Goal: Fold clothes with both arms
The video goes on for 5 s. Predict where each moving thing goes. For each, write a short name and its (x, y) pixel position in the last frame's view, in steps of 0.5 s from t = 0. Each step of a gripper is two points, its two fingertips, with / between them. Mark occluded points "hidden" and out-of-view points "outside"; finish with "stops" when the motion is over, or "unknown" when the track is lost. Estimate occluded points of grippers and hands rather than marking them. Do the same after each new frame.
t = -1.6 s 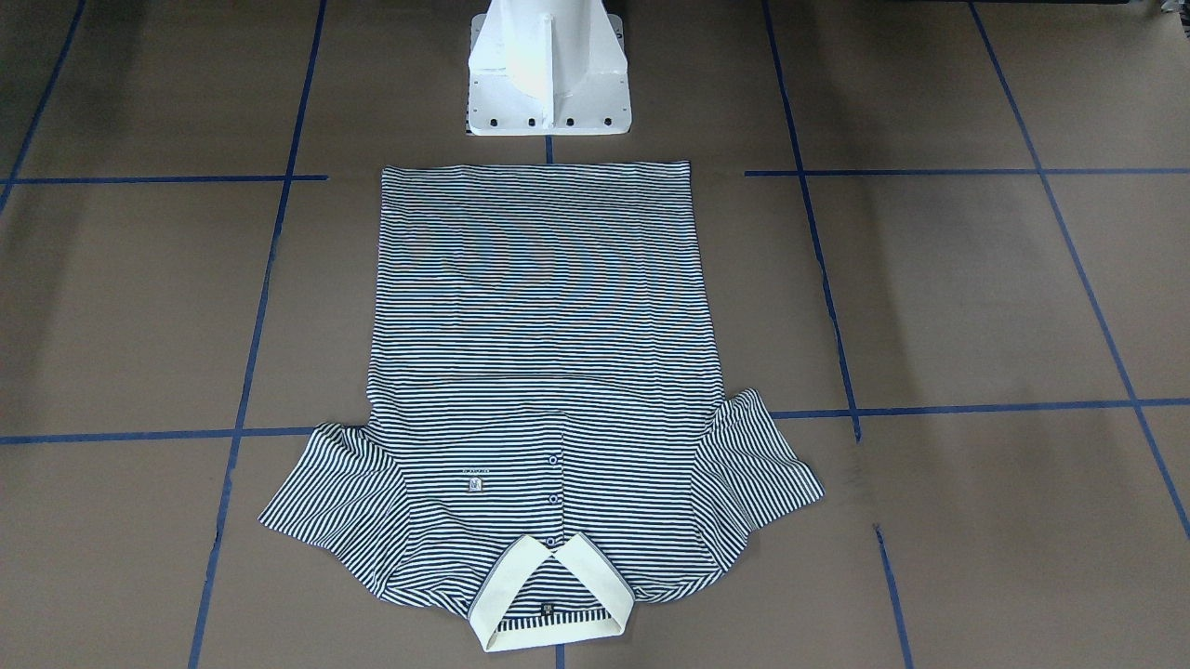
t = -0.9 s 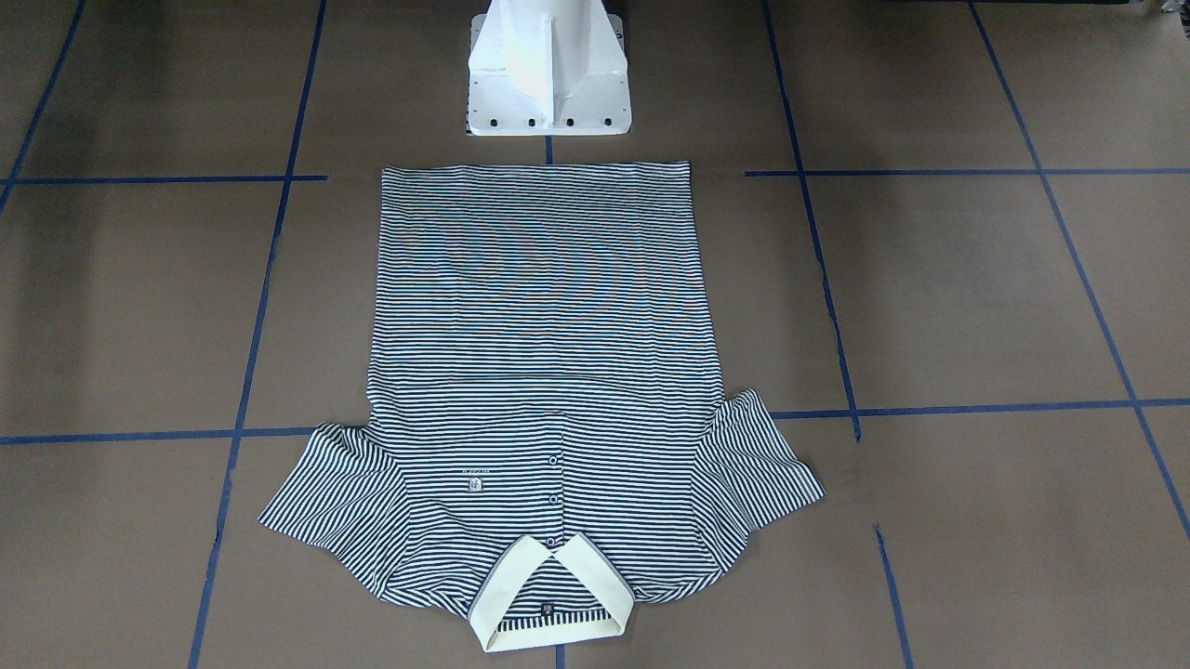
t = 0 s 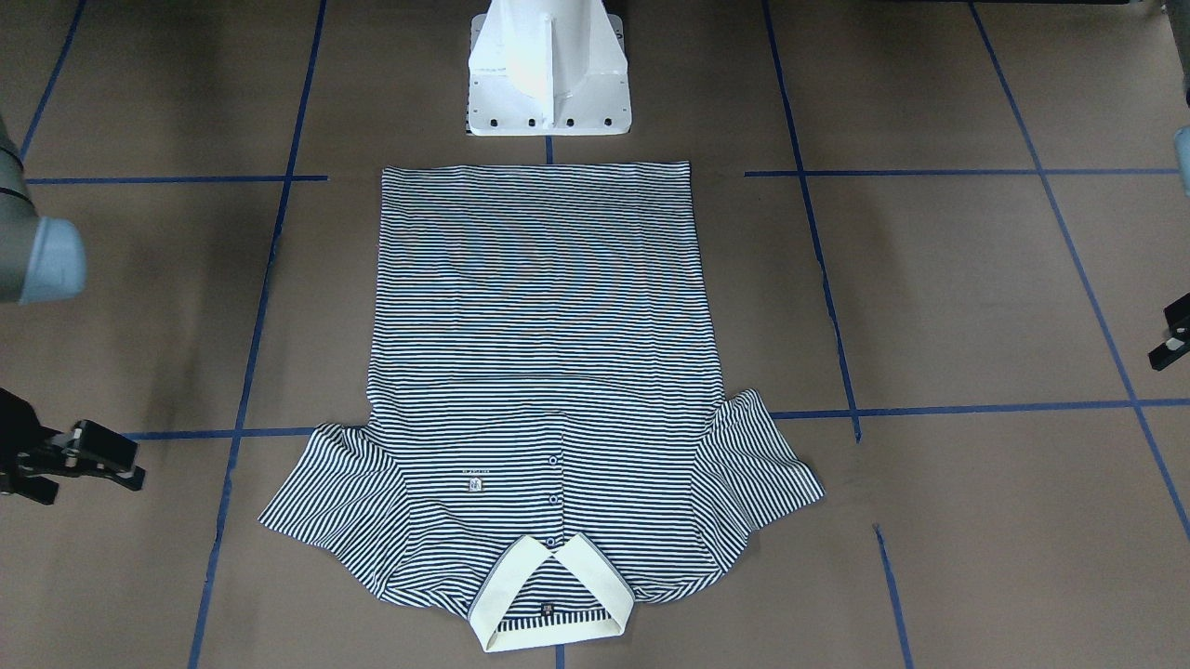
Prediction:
robot's left gripper: outside/(1161, 363) (1131, 428)/(1049, 402) (1085, 434)/(1006, 413) (1080, 430)/(1002, 408) (1079, 428)/(1000, 406) (1079, 428)/(1000, 406) (1078, 425)/(1000, 402) (1079, 423)/(1001, 401) (1079, 419)/(1000, 395) (1035, 421)/(958, 400) (888, 423)/(821, 423)
robot's right gripper: (127, 478)/(46, 492) (299, 509)/(224, 519) (316, 510)/(244, 518) (310, 512)/(248, 519) (304, 517)/(257, 523) (295, 527)/(293, 527) (325, 516)/(324, 516) (416, 489)/(415, 489) (475, 515)/(469, 516) (516, 501)/(450, 512) (484, 433)/(402, 433)

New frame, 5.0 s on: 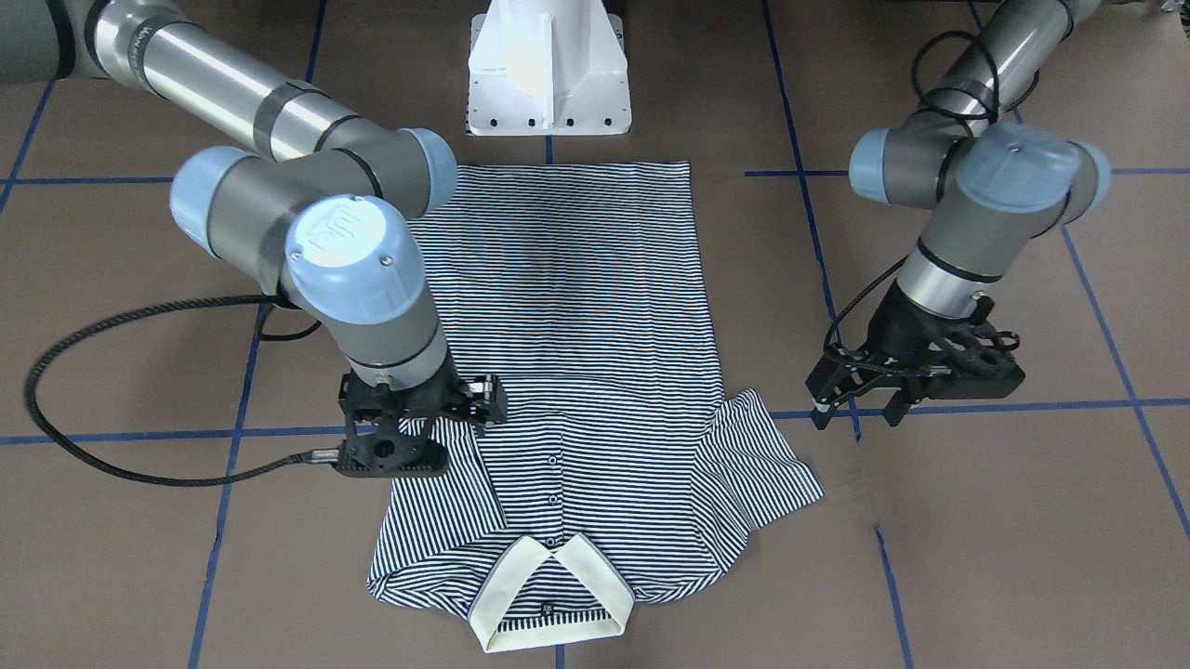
robot's left gripper: (887, 423)/(819, 424) (856, 457)/(796, 475) (830, 469)/(773, 490) (823, 473)/(772, 492) (804, 485)/(783, 493) (773, 481)/(772, 481) (719, 473)/(718, 474) (645, 496)/(643, 496) (649, 494)/(609, 508) (692, 444)/(625, 455) (752, 330)/(680, 324)
robot's right gripper: (481, 431)/(400, 432) (405, 379)/(324, 380) (390, 372)/(309, 373) (389, 373)/(309, 373) (387, 375)/(307, 375) (378, 381)/(299, 379) (370, 386)/(291, 385) (365, 389)/(287, 389) (363, 391)/(286, 391) (367, 382)/(291, 381) (384, 277)/(316, 273)

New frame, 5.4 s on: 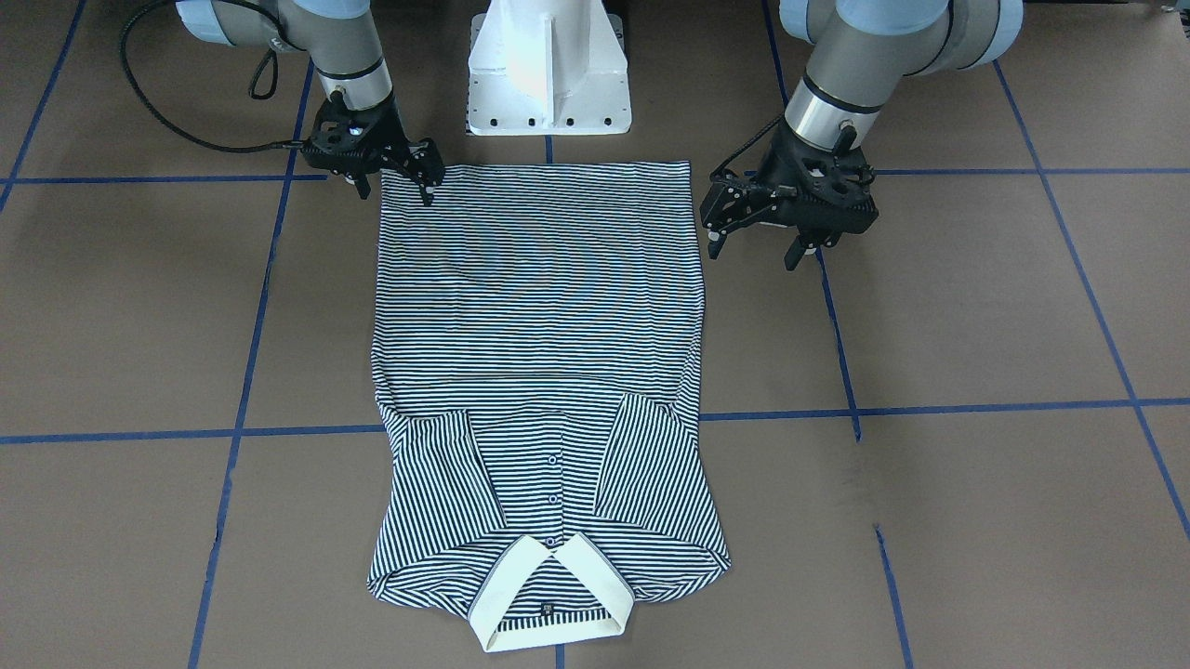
robot's left gripper: (784, 269)/(713, 257) (781, 253)/(710, 239) (775, 243)/(705, 230) (774, 242)/(704, 229) (773, 244)/(703, 232) (727, 216)/(668, 221) (695, 172)/(648, 189) (702, 165)/(657, 185) (703, 159)/(658, 179) (702, 158)/(661, 177) (688, 167)/(673, 175)
robot's right gripper: (427, 207)/(368, 200) (417, 192)/(362, 185) (414, 190)/(361, 183) (403, 188)/(378, 185) (391, 185)/(390, 185) (397, 175)/(396, 175) (407, 163)/(406, 163) stops

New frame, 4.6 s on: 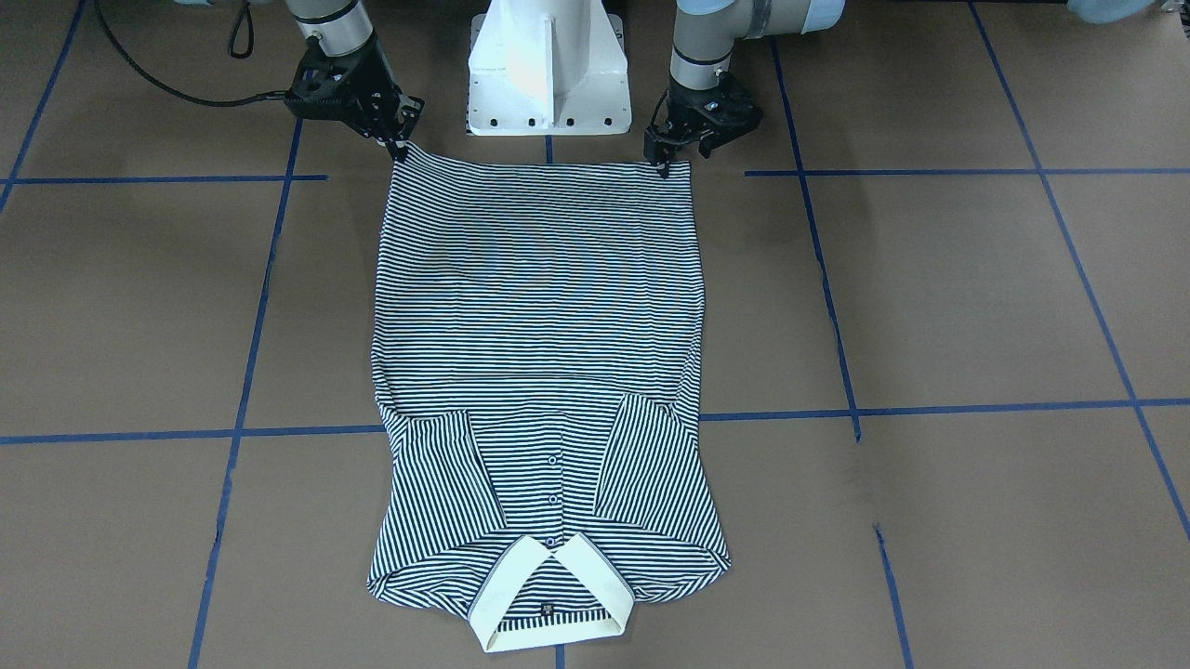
striped polo shirt: (545, 394) (545, 394) (545, 394) (540, 346) (536, 298) (540, 273) (544, 264) (546, 300) (548, 336) (548, 342) (547, 347)
robot's left gripper: (702, 158)/(662, 177) (684, 169)/(676, 173) (678, 167)/(677, 168) (671, 147)/(670, 147) (681, 60)/(680, 60) outside (681, 43)/(679, 43) (699, 122)/(697, 122) (708, 201)/(707, 201) (744, 300)/(743, 300) (745, 326)/(744, 326)
robot's right gripper: (403, 160)/(402, 160) (402, 161)/(401, 161) (402, 159)/(401, 159) (398, 134)/(397, 134) (384, 67)/(383, 67) (384, 39)/(383, 39) (391, 93)/(390, 93) (383, 190)/(382, 190) (377, 302)/(375, 302) (366, 388)/(365, 388) (366, 422)/(365, 422)

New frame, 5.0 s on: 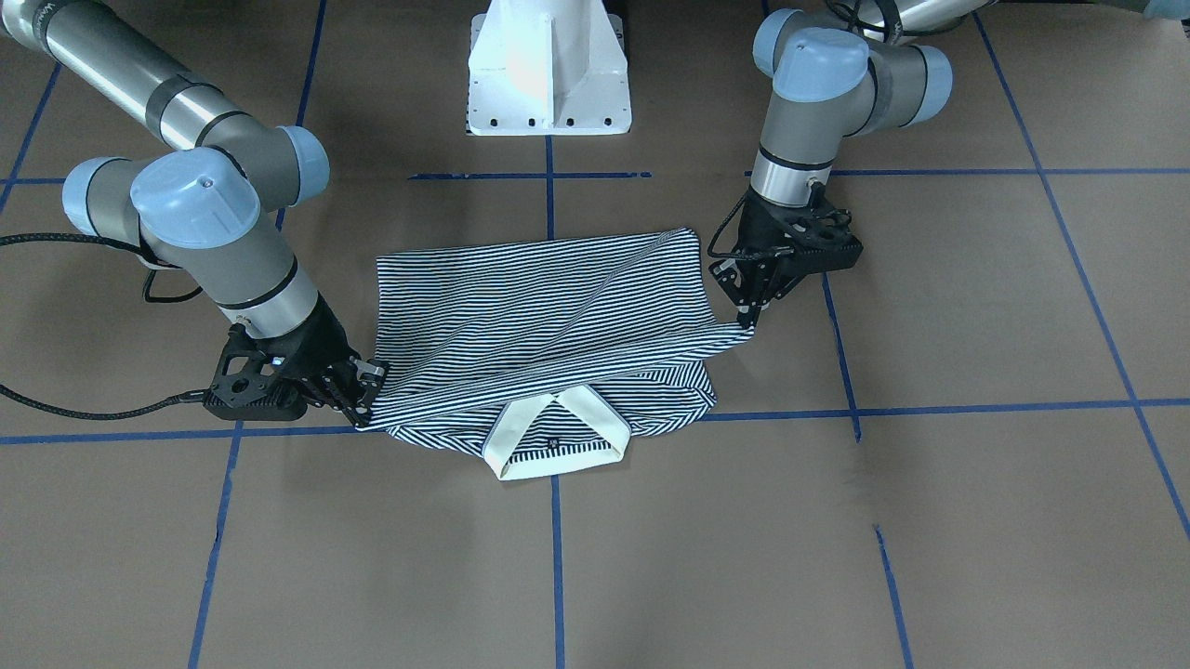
striped polo shirt: (547, 347) (548, 347) (548, 347) (548, 347) (548, 347) (548, 347) (548, 347) (548, 347) (548, 347) (548, 347) (521, 322)
robot's left gripper: (745, 326)/(743, 327) (728, 348)/(727, 348) (752, 357)/(732, 362) (770, 342)/(709, 354) (754, 321)/(691, 331) (746, 311)/(682, 318) (743, 307)/(679, 313) (741, 301)/(676, 306) (740, 289)/(675, 294) stops
robot's right gripper: (366, 422)/(365, 422) (373, 424)/(372, 424) (383, 422)/(362, 422) (404, 410)/(337, 412) (399, 350)/(338, 343) (415, 297)/(357, 284) (416, 291)/(359, 277) (423, 280)/(367, 267) (423, 275)/(367, 263) (413, 272)/(379, 265) (394, 259)/(392, 259)

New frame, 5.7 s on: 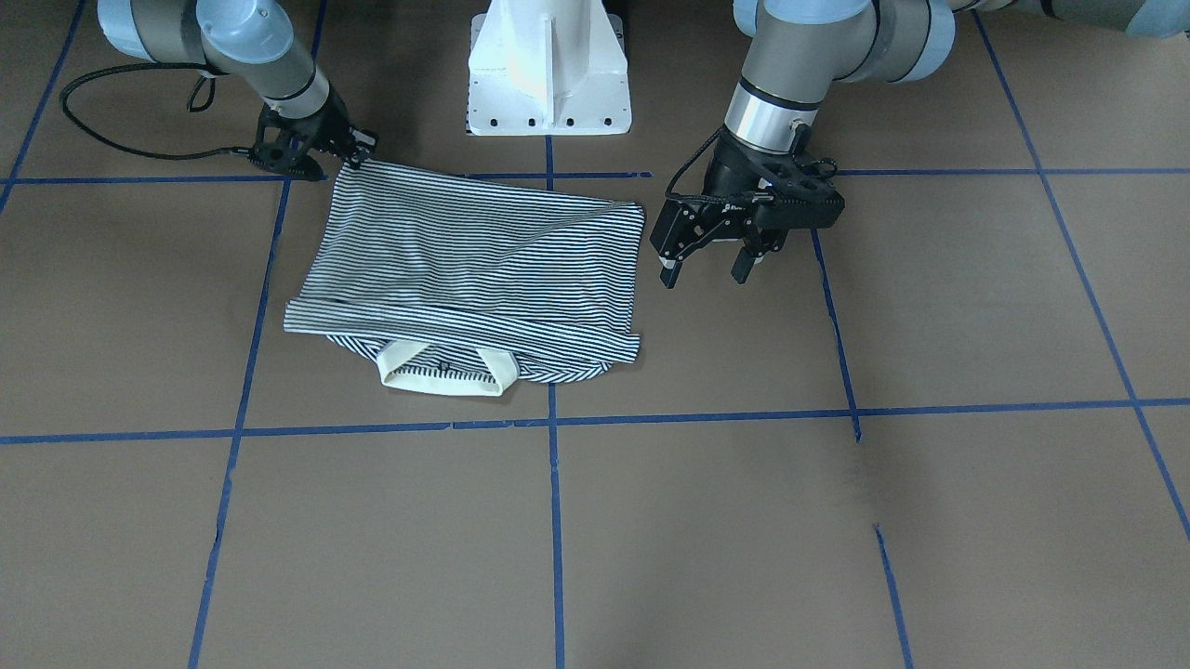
striped polo shirt: (472, 279) (459, 254) (457, 251) (457, 251) (458, 251) (459, 253) (460, 254) (473, 265) (501, 290) (519, 327) (532, 371)
robot's left gripper: (734, 281)/(668, 284) (725, 272)/(659, 274) (687, 233)/(627, 241) (647, 182)/(601, 206) (635, 188)/(594, 216) (637, 197)/(601, 222) (620, 214)/(617, 216) (634, 241)/(632, 242) (666, 307)/(664, 308) (665, 403)/(663, 404) (639, 492)/(636, 493)
robot's right gripper: (357, 166)/(356, 165) (381, 120)/(366, 115) (404, 143)/(355, 131) (408, 170)/(355, 164) (404, 180)/(350, 177) (404, 180)/(350, 177) (404, 179)/(350, 177) (402, 179)/(347, 176) (399, 178)/(344, 176) (396, 185)/(341, 182) (398, 189)/(344, 185)

